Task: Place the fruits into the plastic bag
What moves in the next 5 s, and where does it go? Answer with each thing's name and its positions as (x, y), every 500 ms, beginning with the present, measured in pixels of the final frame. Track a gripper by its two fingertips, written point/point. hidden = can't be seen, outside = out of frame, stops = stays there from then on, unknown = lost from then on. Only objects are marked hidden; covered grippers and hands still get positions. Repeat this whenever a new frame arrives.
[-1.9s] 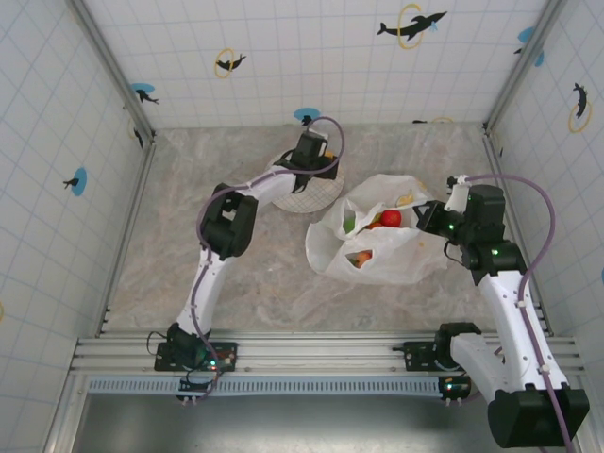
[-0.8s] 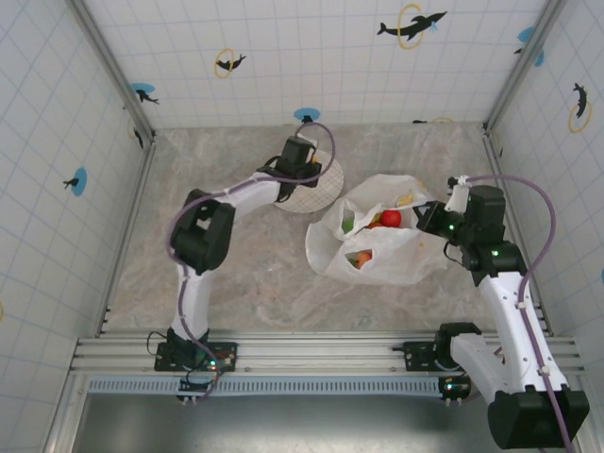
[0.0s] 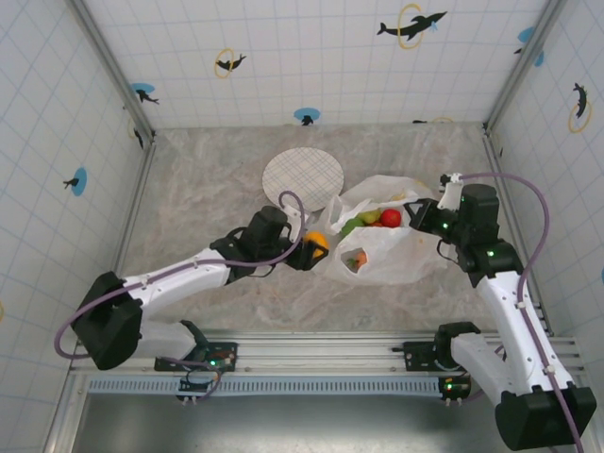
orange fruit: (315, 243) (352, 229) (377, 224) (381, 229) (379, 231) (376, 233) (376, 232) (376, 232) (377, 231) hidden hidden
white plastic bag: (382, 232) (380, 234) (379, 235) (381, 236) (379, 236) (376, 237) (376, 237) (376, 237) (378, 234) (377, 228) (375, 222)
robot's left gripper: (310, 245)/(326, 252) (340, 232)/(356, 237) (379, 222)/(396, 229) (385, 225)/(402, 233) (379, 226)/(399, 236) (328, 223)/(351, 234) (292, 231)/(318, 239) (305, 253)/(318, 255) (328, 242)/(328, 242) (346, 198)/(346, 198) (344, 198)/(344, 198)
robot's right gripper: (404, 203)/(404, 203) (392, 206)/(392, 206) (390, 210)/(390, 210) (391, 212)/(391, 212) (393, 213)/(393, 213) (395, 216)/(395, 216) (395, 216)/(395, 216) (395, 215)/(395, 215) (405, 209)/(405, 209) (426, 188)/(426, 188) (414, 205)/(414, 205)

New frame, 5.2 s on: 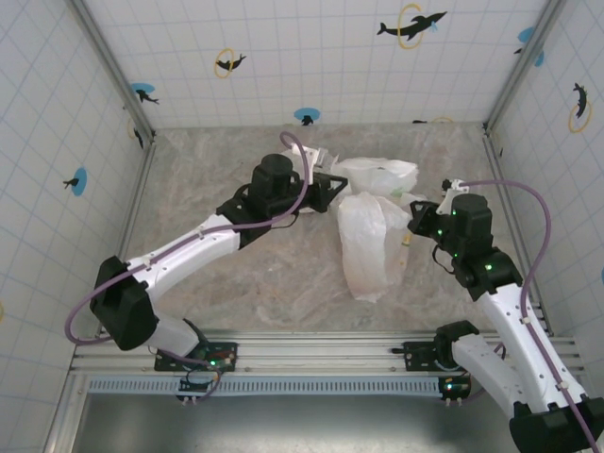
white plastic bag: (375, 220) (367, 219) (367, 219) (360, 220) (354, 221) stops
robot's left gripper: (347, 182)/(347, 182) (335, 198)/(336, 198) (313, 185)/(335, 194) (269, 176)/(303, 186) (219, 198)/(256, 198) (186, 232)/(220, 225) (181, 245)/(214, 237) (173, 249)/(206, 242) (174, 238)/(207, 231) (178, 237)/(210, 231) (179, 237)/(210, 231)
robot's right gripper: (412, 203)/(412, 203) (407, 208)/(407, 208) (404, 191)/(425, 197) (414, 173)/(450, 179) (433, 175)/(475, 182) (451, 202)/(490, 214) (446, 237)/(480, 250) (435, 246)/(468, 258) (433, 244)/(467, 254) (433, 227)/(468, 236) (425, 231)/(459, 238)

